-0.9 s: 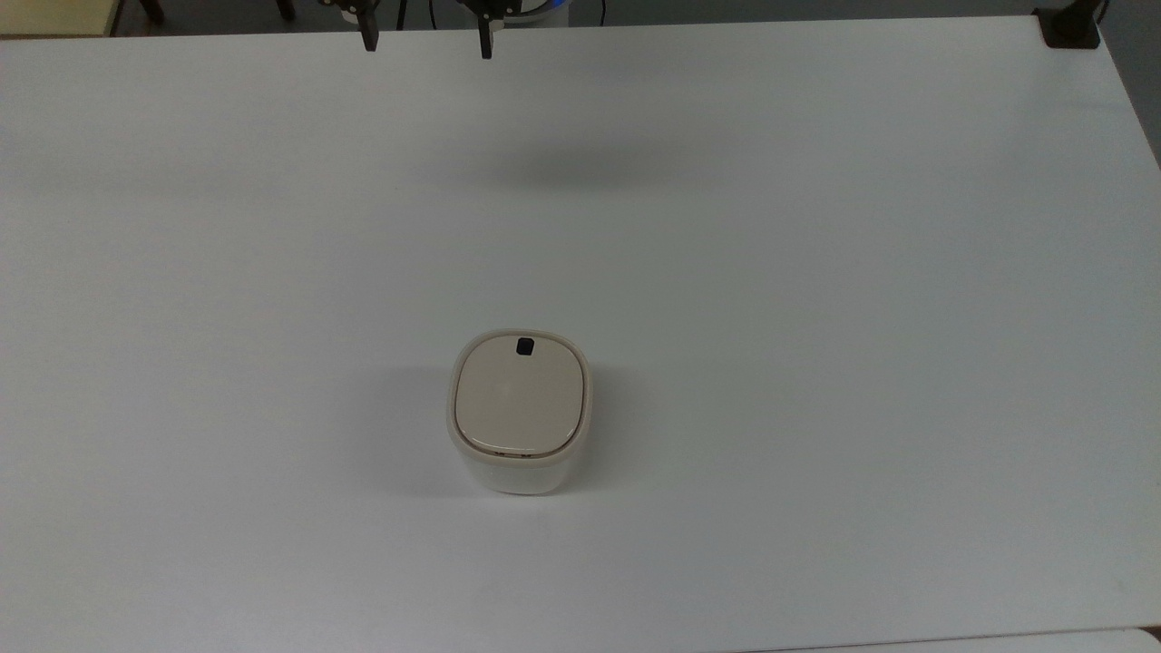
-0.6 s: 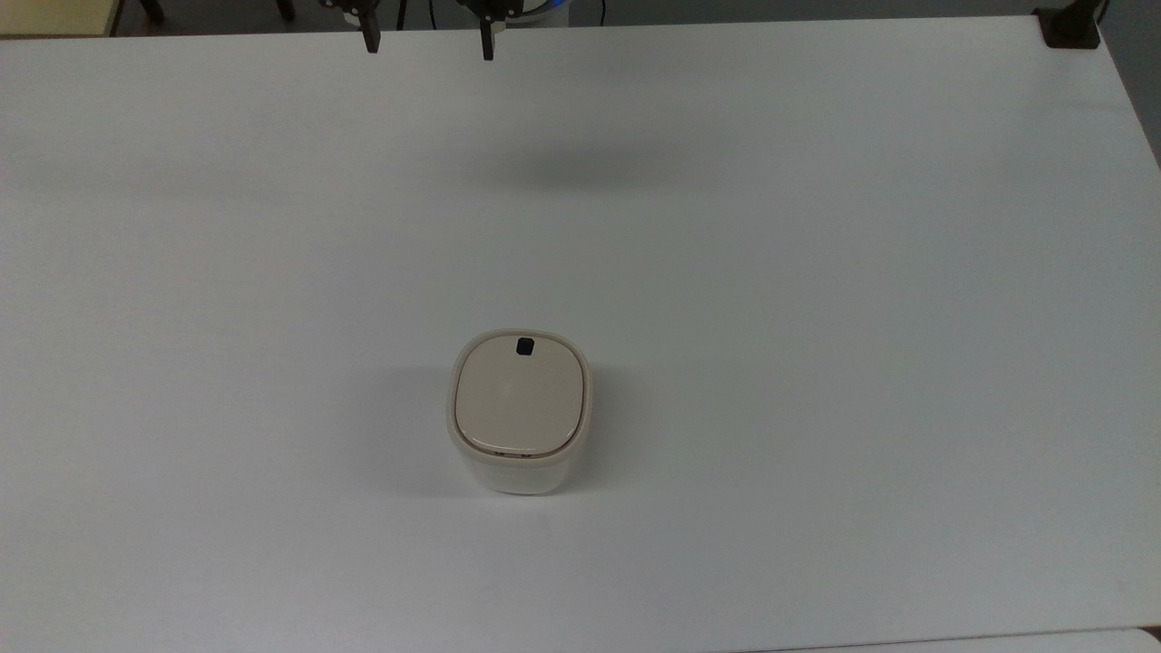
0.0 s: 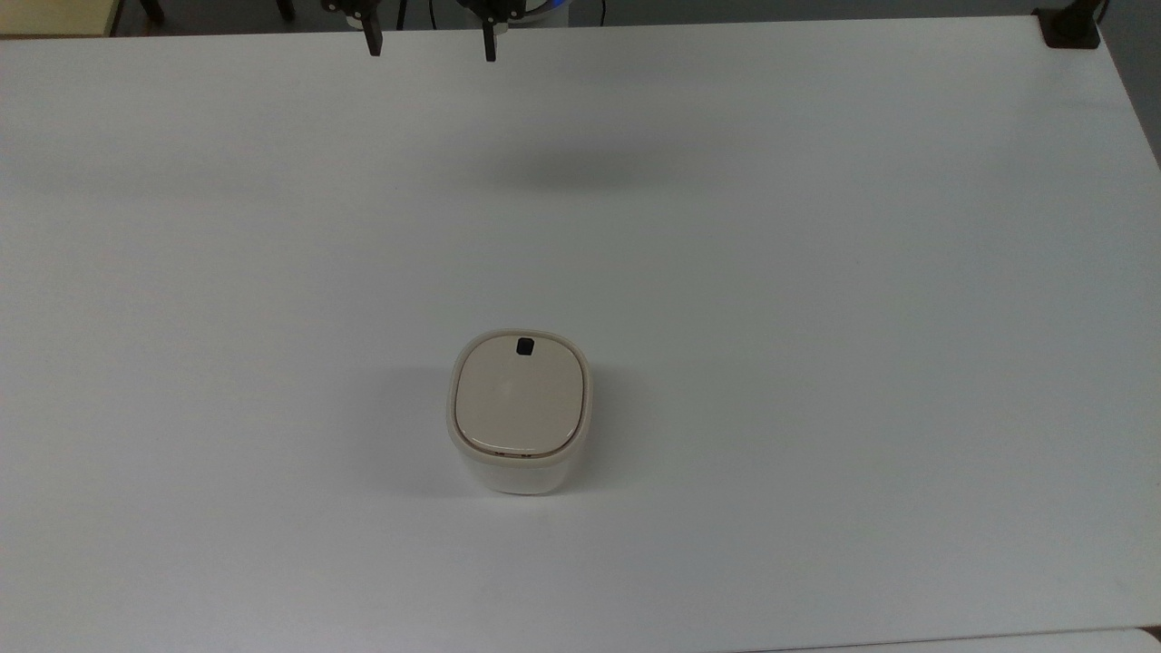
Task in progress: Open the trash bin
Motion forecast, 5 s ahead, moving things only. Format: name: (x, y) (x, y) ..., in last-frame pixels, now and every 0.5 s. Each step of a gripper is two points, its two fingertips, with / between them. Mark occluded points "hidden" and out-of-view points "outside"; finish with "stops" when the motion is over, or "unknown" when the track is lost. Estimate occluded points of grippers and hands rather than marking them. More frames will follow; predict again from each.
cream bin lid: (519, 394) (519, 394) (519, 394) (519, 394) (519, 394) (519, 394) (515, 394) (512, 395) (508, 410) stops
gripper: (384, 51)/(488, 57) (383, 67)/(489, 65) (415, 157)/(505, 156) (506, 286)/(508, 287) (526, 355)/(527, 355) (540, 366)/(540, 367) (535, 367)/(536, 367) (529, 366)/(530, 366) (494, 312)/(494, 312) (481, 168)/(482, 169) (470, 66)/(472, 66)

